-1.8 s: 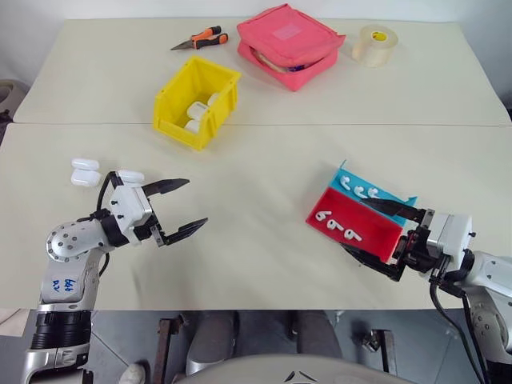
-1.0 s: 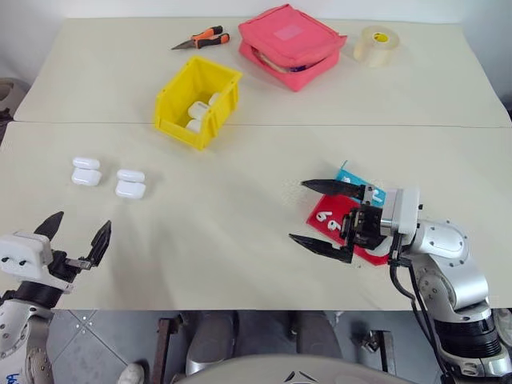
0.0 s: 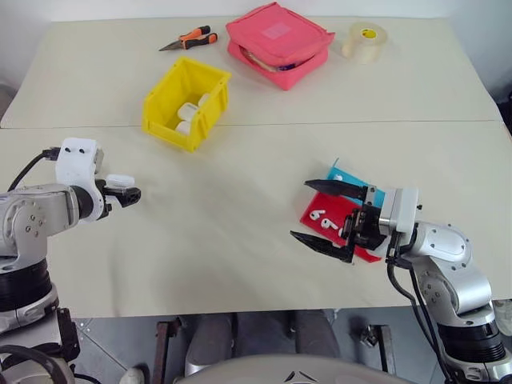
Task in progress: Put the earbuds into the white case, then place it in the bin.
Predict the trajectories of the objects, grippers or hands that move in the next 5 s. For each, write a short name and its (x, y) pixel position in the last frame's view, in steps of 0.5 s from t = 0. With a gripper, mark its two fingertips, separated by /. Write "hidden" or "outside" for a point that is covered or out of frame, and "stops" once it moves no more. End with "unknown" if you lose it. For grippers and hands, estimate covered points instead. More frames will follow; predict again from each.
white earbud charging case: (120, 188) (122, 187) (176, 186) (230, 184) (288, 186) (299, 200) (303, 208) (306, 210) stops
left gripper: (98, 190)/(138, 193) (107, 190)/(139, 193) (166, 182)/(193, 198) (225, 175)/(246, 203) (285, 170)/(302, 211) (299, 182)/(310, 225) (304, 189)/(313, 233) (307, 190)/(316, 234) stops
right gripper: (305, 182)/(290, 231) (307, 182)/(290, 230) (334, 185)/(312, 231) (361, 187)/(334, 232) (402, 202)/(369, 242) (385, 216)/(359, 252) (369, 221)/(348, 254) (357, 221)/(343, 251) (352, 224)/(342, 246) (353, 228)/(345, 244) (354, 230)/(347, 245)

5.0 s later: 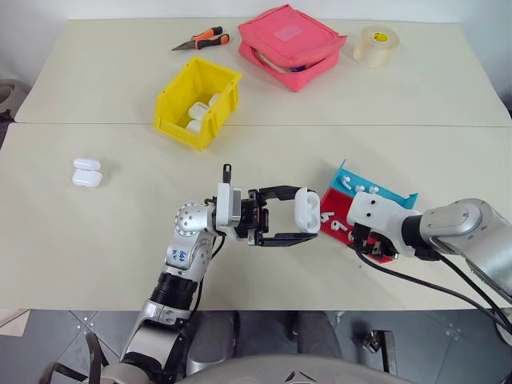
white earbud charging case: (307, 210) (307, 210) (307, 210) (307, 210) (295, 199) (293, 188) (293, 185) (293, 185) (295, 185) (289, 196) (282, 209)
white earbud: (355, 235) hidden hidden hidden (344, 187) (326, 148) (310, 161) (301, 169) (301, 174) (294, 188) (287, 200)
left gripper: (309, 191)/(318, 235) (309, 191)/(318, 235) (308, 191)/(317, 235) (308, 191)/(317, 235) (296, 180)/(306, 224) (294, 172)/(304, 213) (294, 169)/(305, 210) (294, 170)/(305, 210) (296, 170)/(308, 210) (290, 180)/(300, 221) (284, 191)/(292, 232)
right gripper: (354, 230)/(347, 245) (352, 232)/(346, 242) (353, 232)/(348, 242) (354, 232)/(349, 241) (346, 191)/(340, 202) (329, 136)/(319, 147) (312, 149)/(303, 160) (302, 159)/(293, 169) (317, 156)/(301, 182) (380, 178)/(356, 213) (423, 195)/(398, 228)

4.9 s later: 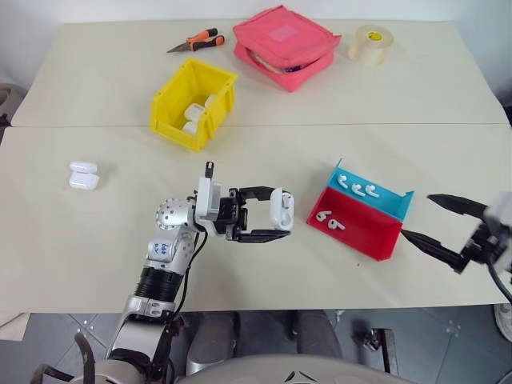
white earbud charging case: (282, 210) (286, 207) (290, 205) (293, 203) (292, 203) (290, 202) (291, 202) (292, 202) (293, 201) (296, 194) (297, 181)
white earbud: (286, 201) (290, 199) (294, 197) (297, 195) (296, 195) (294, 194) (295, 194) (296, 194) (297, 192) (300, 185) (302, 173)
white earbud: (373, 191) (373, 191) (373, 191) (373, 190) (350, 164) (316, 143) (298, 138) stops
white earbud: (360, 190) (360, 190) (360, 190) (360, 190) (360, 190) (360, 190) (360, 190) (360, 190) (362, 180) (349, 161) (318, 157)
left gripper: (283, 191)/(291, 233) (287, 189)/(295, 231) (291, 188)/(300, 229) (294, 186)/(303, 227) (293, 185)/(303, 226) (292, 185)/(302, 226) (292, 186)/(301, 226) (293, 185)/(302, 226) (294, 184)/(303, 224) (297, 177)/(306, 218) (297, 166)/(307, 206)
right gripper: (427, 196)/(400, 230) (408, 189)/(389, 218) (388, 182)/(377, 205) (371, 178)/(368, 193) (370, 184)/(368, 190) (370, 182)/(365, 192) (366, 179)/(359, 195) (359, 183)/(354, 193) (362, 176)/(357, 184) (349, 154)/(343, 164) (318, 148)/(311, 159)

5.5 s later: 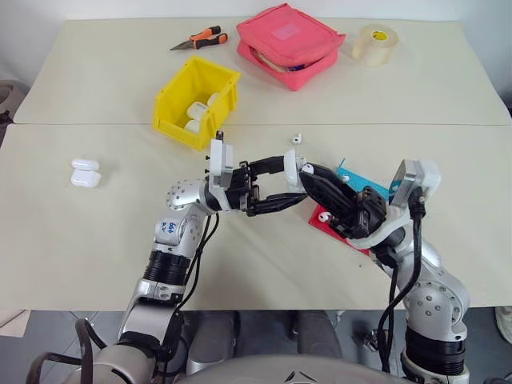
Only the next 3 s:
white earbud charging case: (296, 171) (295, 169) (283, 178) (276, 191) (256, 185) (192, 153) (177, 110)
left gripper: (296, 158)/(307, 195) (294, 156)/(305, 193) (283, 164)/(292, 198) (277, 175)/(283, 208) (254, 171)/(265, 201) (185, 146)/(207, 163) (167, 108)/(193, 113)
right gripper: (306, 163)/(299, 172) (306, 169)/(298, 182) (300, 177)/(295, 186) (301, 191)/(299, 195) (328, 195)/(319, 209) (356, 167)/(329, 203) (353, 155)/(320, 195)

